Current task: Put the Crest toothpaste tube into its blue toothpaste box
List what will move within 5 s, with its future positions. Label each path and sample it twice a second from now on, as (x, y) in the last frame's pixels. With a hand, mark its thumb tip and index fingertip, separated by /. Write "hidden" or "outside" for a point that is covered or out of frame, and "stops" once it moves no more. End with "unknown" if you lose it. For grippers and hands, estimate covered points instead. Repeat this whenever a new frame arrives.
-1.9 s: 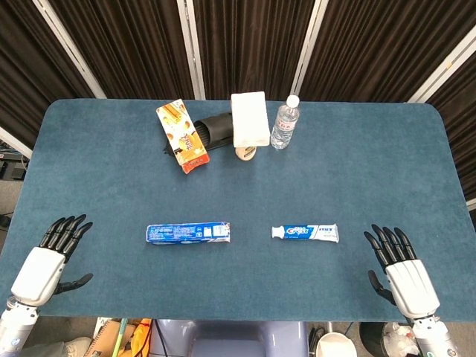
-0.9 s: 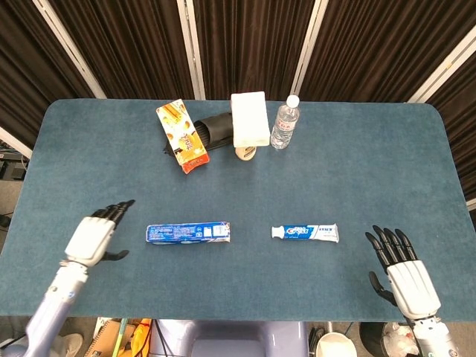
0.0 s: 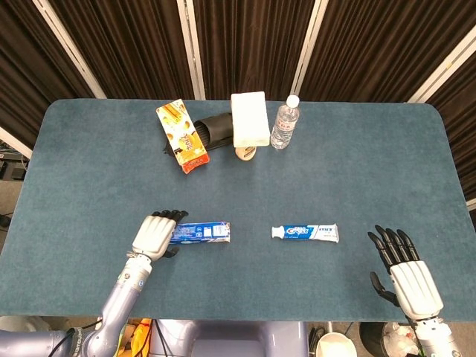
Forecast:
blue toothpaste box: (188, 233) (189, 230) (185, 222) (183, 212) (185, 210) (182, 208) (181, 207) (182, 207) (186, 208) (193, 206) (201, 206)
Crest toothpaste tube: (305, 233) (305, 233) (305, 233) (305, 233) (305, 233) (305, 233) (305, 233) (303, 233) (305, 216) (319, 183) (325, 179)
left robot hand: (178, 249)/(187, 213) (181, 244)/(187, 219) (174, 235)/(179, 212) (168, 225)/(174, 201) (168, 223)/(175, 199) (167, 221)/(173, 198) (166, 220)/(171, 196) (167, 221)/(172, 197) (172, 222)/(176, 199) (181, 220)/(184, 197) (188, 220)/(192, 196)
right robot hand: (372, 272)/(369, 233) (372, 273)/(369, 233) (371, 267)/(368, 227) (351, 259)/(343, 221) (318, 253)/(305, 221) (312, 248)/(299, 219) (313, 244)/(303, 220) (311, 242)/(305, 221) (315, 227)/(310, 207) (335, 195)/(329, 174) (341, 189)/(332, 170)

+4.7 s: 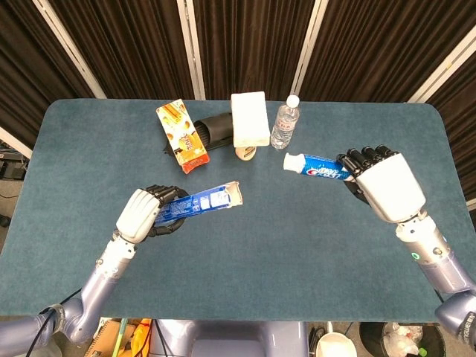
blue toothpaste box: (196, 205) (204, 208) (210, 208) (220, 207) (231, 209) (241, 208) (258, 210) (267, 210) (265, 207) (268, 201) (255, 196)
Crest toothpaste tube: (327, 168) (323, 187) (320, 191) (317, 195) (312, 199) (311, 203) (317, 202) (322, 200) (323, 195) (309, 192) (300, 188)
left robot hand: (184, 218)/(187, 195) (191, 221)/(196, 197) (196, 222)/(201, 198) (206, 221)/(211, 197) (218, 223)/(223, 198) (227, 223)/(233, 197) (244, 224)/(250, 199) (253, 224)/(259, 199) (253, 222)/(258, 197) (256, 216)/(259, 190) (245, 213)/(245, 187)
right robot hand: (346, 181)/(339, 158) (338, 195)/(328, 178) (332, 199)/(321, 183) (327, 203)/(316, 187) (323, 208)/(312, 192) (322, 210)/(312, 196) (326, 210)/(316, 195) (331, 208)/(320, 193) (339, 202)/(326, 184) (350, 191)/(331, 168) (373, 176)/(361, 148)

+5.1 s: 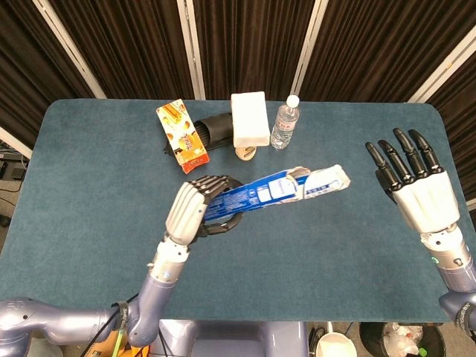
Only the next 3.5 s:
blue toothpaste box: (251, 196) (210, 202) (188, 213) (193, 209) (199, 205) (197, 215) (193, 227) (194, 234)
Crest toothpaste tube: (299, 187) (251, 198) (208, 216) (186, 211) hidden hidden hidden hidden
left robot hand: (242, 213)/(242, 186) (205, 221)/(199, 190) (186, 235)/(182, 195) (188, 231)/(177, 191) (191, 231)/(181, 195) (187, 232)/(189, 206) (182, 239)/(189, 214) (181, 242)/(192, 216)
right robot hand: (378, 173)/(368, 144) (379, 170)/(371, 142) (378, 171)/(370, 143) (379, 173)/(370, 144) (376, 176)/(367, 147) (373, 178)/(364, 150) (369, 183)/(360, 156) (369, 187)/(360, 160)

